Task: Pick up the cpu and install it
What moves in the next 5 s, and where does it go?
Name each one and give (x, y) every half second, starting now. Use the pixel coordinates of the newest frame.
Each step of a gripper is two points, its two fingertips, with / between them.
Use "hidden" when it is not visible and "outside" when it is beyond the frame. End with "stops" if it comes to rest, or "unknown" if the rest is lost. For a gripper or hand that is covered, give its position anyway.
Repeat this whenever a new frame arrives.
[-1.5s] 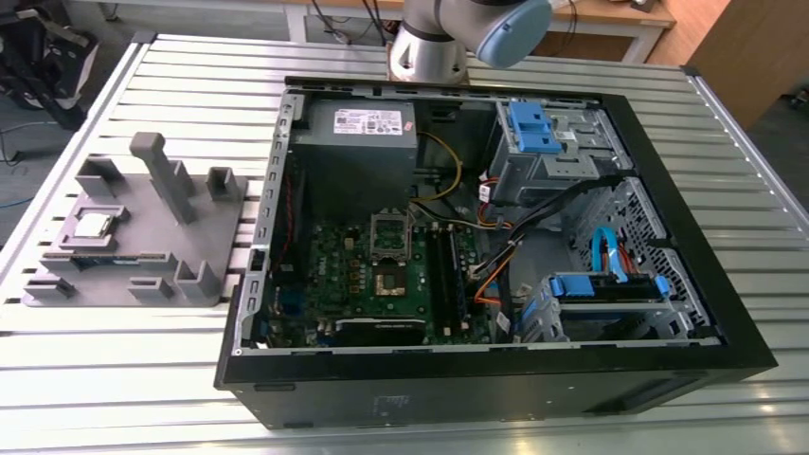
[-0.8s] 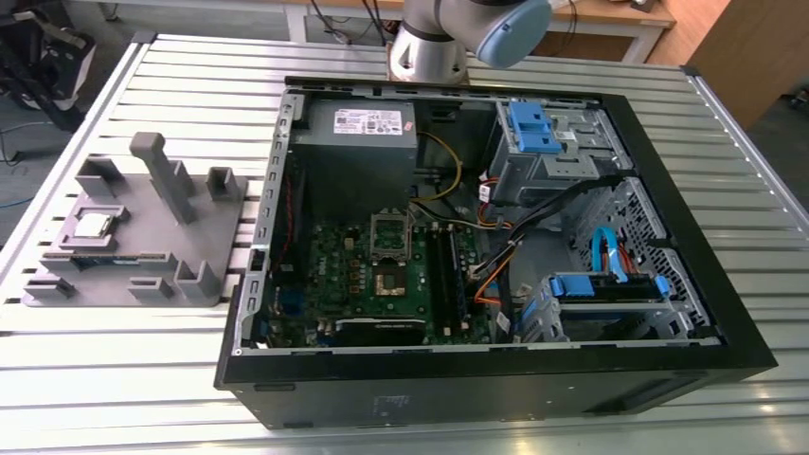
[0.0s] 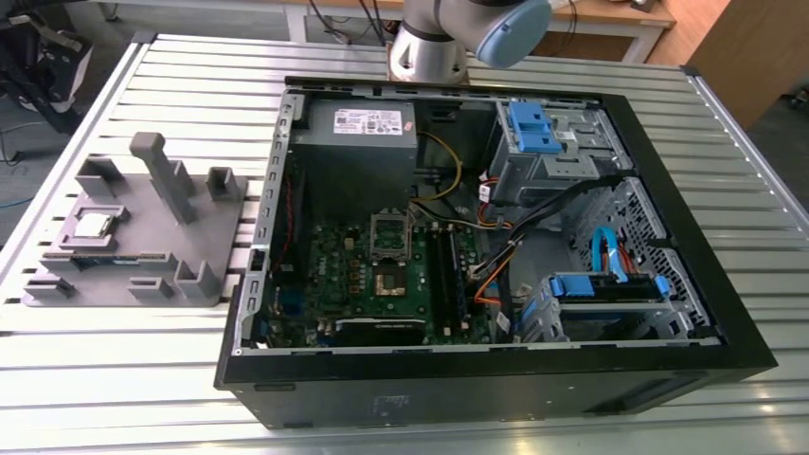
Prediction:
gripper: (78, 158)/(77, 158) (74, 162)/(73, 162) (72, 168)/(71, 168) (69, 174)/(68, 174) (67, 179)/(66, 179) (64, 184)/(63, 184) (60, 188)/(60, 188) (57, 192)/(57, 192) (58, 197)/(58, 197) (60, 203)/(60, 203) (62, 209)/(61, 209)

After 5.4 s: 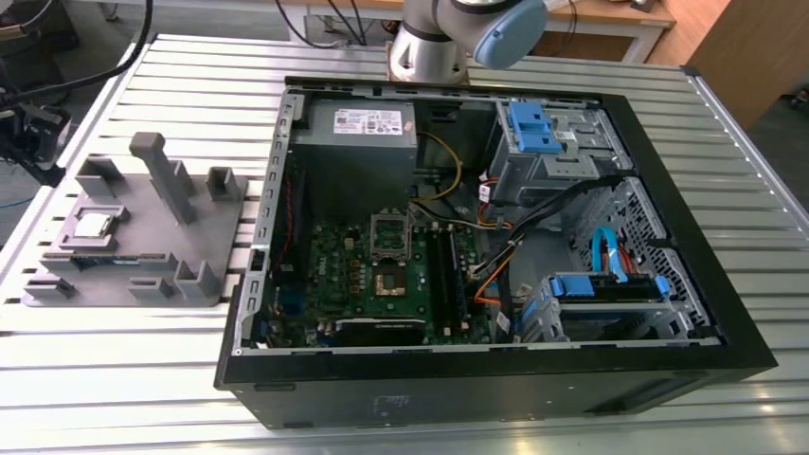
gripper: (63, 213)/(63, 213) (67, 220)/(66, 220) (68, 222)/(67, 222) (68, 222)/(67, 222) (65, 222)/(65, 222) (66, 223)/(66, 223) (69, 227)/(69, 227) (73, 229)/(72, 229) (76, 231)/(75, 231) stops

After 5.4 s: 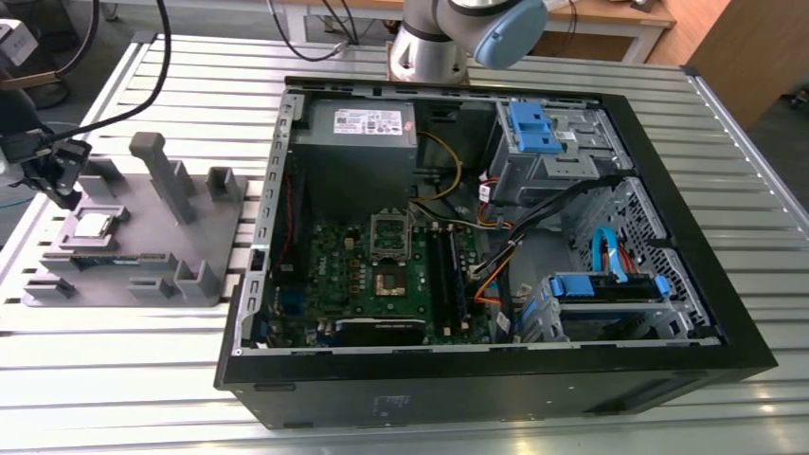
gripper: (79, 235)/(79, 236) (82, 238)/(81, 238) (82, 238)/(81, 238) (84, 240)/(84, 240) (87, 243)/(86, 243) (89, 245)/(88, 245) (90, 247)/(90, 247) (92, 248)/(91, 248) stops

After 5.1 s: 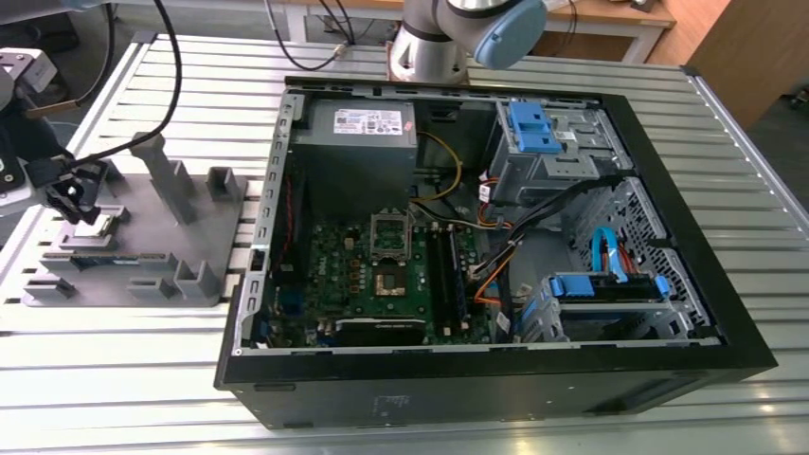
gripper: (99, 250)/(88, 250) (106, 250)/(81, 250) (113, 249)/(72, 249) (116, 250)/(71, 251) (120, 253)/(76, 254) (122, 255)/(78, 256) stops

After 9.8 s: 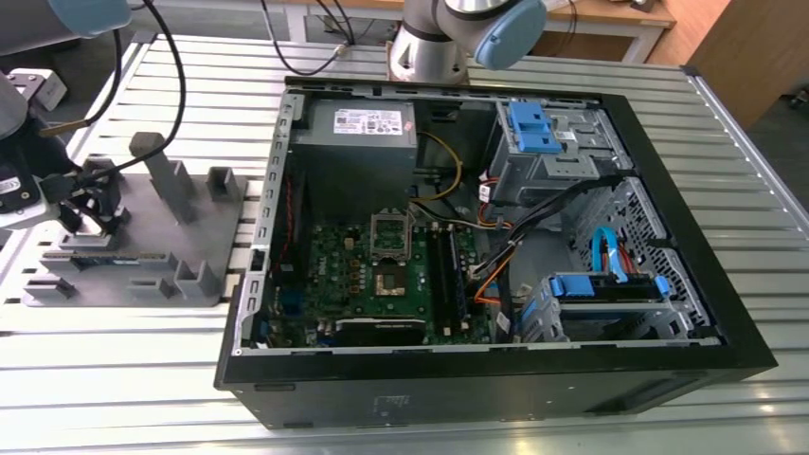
gripper: (117, 259)/(87, 260) (116, 258)/(86, 259) (116, 258)/(86, 258) (116, 257)/(86, 258) (115, 257)/(86, 258) (114, 256)/(84, 257) (112, 253)/(82, 254) (111, 252)/(80, 252) (111, 251)/(80, 252) stops

